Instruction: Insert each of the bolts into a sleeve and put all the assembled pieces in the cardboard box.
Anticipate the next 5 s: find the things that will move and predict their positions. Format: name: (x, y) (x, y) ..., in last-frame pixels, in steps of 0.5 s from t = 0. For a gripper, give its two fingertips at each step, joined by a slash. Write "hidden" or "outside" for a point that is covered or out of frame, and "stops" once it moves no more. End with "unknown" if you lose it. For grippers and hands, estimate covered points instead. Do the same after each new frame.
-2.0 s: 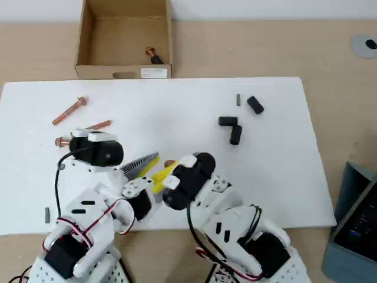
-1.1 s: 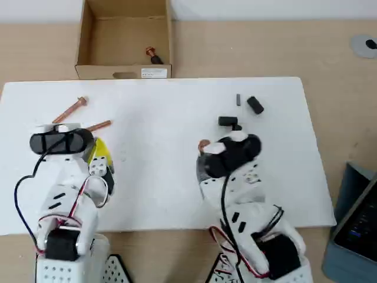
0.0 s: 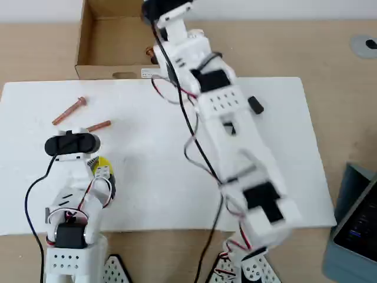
copper bolt in black sleeve: (154, 57) hidden hidden (149, 57) (134, 61) stops
right gripper: (164, 50)/(173, 45) (155, 48)/(164, 44) (154, 57)/(164, 51) (151, 57)/(167, 50) (161, 50)/(175, 44) (176, 49)/(190, 43) (197, 60)/(211, 54) (217, 85)/(233, 82) (227, 122)/(245, 121) (227, 137)/(246, 136) (228, 133)/(245, 133)

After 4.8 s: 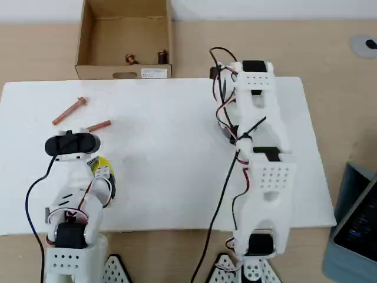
left gripper: (97, 157)/(101, 157) (97, 157)/(101, 157) (97, 157)/(101, 157) (97, 157)/(101, 157) (97, 156)/(101, 157) (97, 156)/(101, 157) (97, 156)/(101, 156) (82, 148)/(87, 149) (61, 123)/(67, 124) (60, 111)/(69, 117) (61, 104)/(72, 113)
right gripper: (228, 138)/(246, 138) (228, 126)/(243, 125) (229, 113)/(241, 113) (229, 101)/(239, 100) (233, 121)/(243, 119) (236, 141)/(247, 138) (240, 161)/(251, 157) (240, 165)/(251, 162) stops

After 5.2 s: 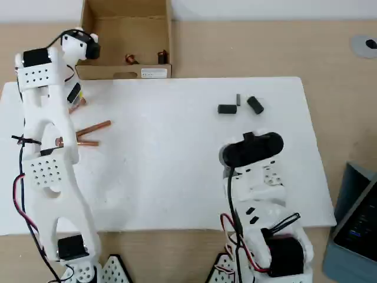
copper bolt: (70, 110) (70, 110) (70, 110) (70, 114) (69, 99) (72, 91) (90, 135) (103, 143) (98, 143) (118, 142) (144, 149)
left gripper: (62, 105)/(74, 113) (64, 107)/(74, 115) (67, 108)/(72, 113) (69, 109)/(74, 114) (67, 94)/(73, 98) (69, 86)/(76, 90) (90, 124)/(97, 129) (99, 142)/(107, 144) (94, 140)/(104, 140) (108, 135)/(117, 132) (134, 141)/(145, 138)
right gripper: (239, 165)/(250, 161) (239, 165)/(250, 161) (239, 165)/(250, 161) (239, 165)/(250, 161) (239, 165)/(250, 161) (238, 165)/(249, 161) (237, 165)/(248, 162) (207, 170)/(216, 164) (180, 182)/(188, 173) (171, 186)/(178, 177) (169, 187)/(176, 178)

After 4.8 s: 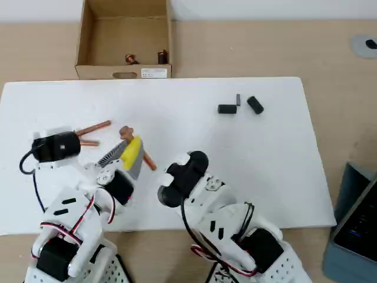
copper bolt: (138, 148) (153, 150) (154, 152) (155, 153) (154, 160) (156, 167) (161, 171) (166, 175) hidden hidden hidden
left gripper: (128, 140)/(138, 137) (144, 143)/(155, 140) (145, 144)/(156, 141) (147, 145)/(158, 143) (147, 153)/(159, 152) (146, 156)/(157, 156) (145, 153)/(154, 154) (143, 149)/(152, 152) (118, 152)/(125, 154) (87, 157)/(91, 157) (80, 158)/(85, 158)
right gripper: (169, 186)/(176, 177) (168, 187)/(175, 179) (167, 189)/(174, 180) (167, 189)/(174, 180) (167, 189)/(174, 180) (167, 189)/(174, 180) (167, 189)/(174, 180) (167, 189)/(174, 180) (176, 169)/(184, 161) (188, 145)/(198, 138) (173, 104)/(182, 98)

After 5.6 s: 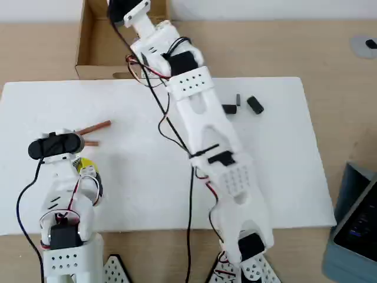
right gripper: (145, 50)/(154, 44) (147, 57)/(155, 51) (146, 60)/(159, 51) (152, 55)/(166, 45) (171, 56)/(184, 46) (194, 64)/(208, 54) (214, 78)/(225, 67) (227, 103)/(233, 88) (229, 114)/(232, 98) (227, 115)/(230, 102) (224, 110)/(226, 99)

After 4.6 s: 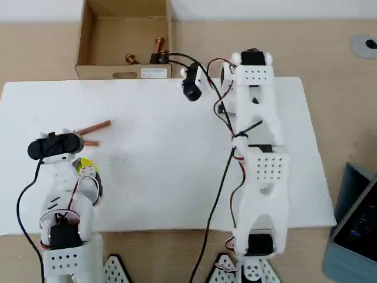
left gripper: (80, 158)/(84, 159) (80, 158)/(84, 159) (80, 158)/(84, 159) (80, 158)/(84, 159) (80, 158)/(84, 159) (79, 169)/(84, 170) (73, 161)/(78, 164) (66, 153)/(72, 159) (60, 145)/(66, 154) (60, 140)/(64, 150) (60, 134)/(61, 146)
right gripper: (227, 114)/(229, 103) (223, 109)/(226, 98) (219, 103)/(222, 94) (225, 85)/(231, 77) (239, 118)/(249, 114) (277, 149)/(289, 149) (281, 152)/(293, 154) (285, 156)/(297, 158) (289, 160)/(301, 163) stops

